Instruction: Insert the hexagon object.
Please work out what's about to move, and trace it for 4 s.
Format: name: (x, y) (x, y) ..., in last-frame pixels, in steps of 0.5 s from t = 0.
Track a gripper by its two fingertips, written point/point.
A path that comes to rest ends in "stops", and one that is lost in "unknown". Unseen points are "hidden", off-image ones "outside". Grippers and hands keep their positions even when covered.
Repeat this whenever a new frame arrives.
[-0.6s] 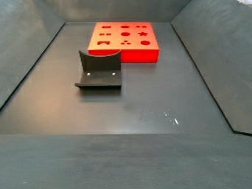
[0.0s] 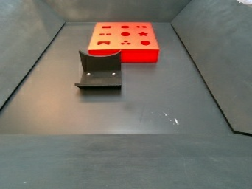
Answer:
brown hexagonal peg: hidden hidden hidden (139, 18) (145, 22) (147, 26) (147, 31) (147, 35) (148, 38)
robot gripper: outside outside outside (133, 14)/(146, 15) (139, 18)/(152, 20) (141, 23)/(153, 24) (142, 27)/(154, 28) (142, 31)/(154, 32) (143, 34)/(154, 35)

